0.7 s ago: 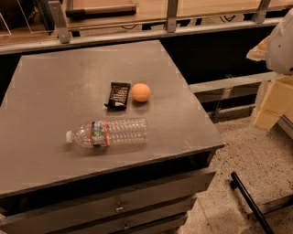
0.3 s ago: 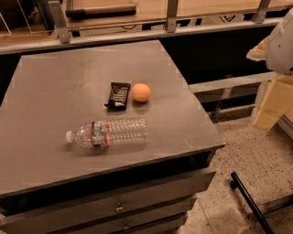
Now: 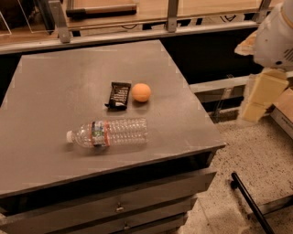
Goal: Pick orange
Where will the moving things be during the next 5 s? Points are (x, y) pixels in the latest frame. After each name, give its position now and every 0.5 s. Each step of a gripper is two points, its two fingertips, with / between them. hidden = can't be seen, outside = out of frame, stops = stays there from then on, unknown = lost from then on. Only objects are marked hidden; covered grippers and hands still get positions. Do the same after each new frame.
orange: (141, 92) (141, 92) (141, 92) (141, 92) (141, 92) (141, 92) (141, 92) (141, 92) (141, 91) (141, 84) (142, 67)
robot gripper: (244, 125)/(233, 85) (195, 104)/(185, 71) (169, 98)/(161, 69) (154, 99)/(149, 72) (139, 101)/(136, 75) (141, 106)/(138, 81) (141, 109)/(138, 84) (140, 106)/(138, 87) (138, 101)/(139, 88) (139, 93)/(139, 81) (141, 78)/(139, 64)

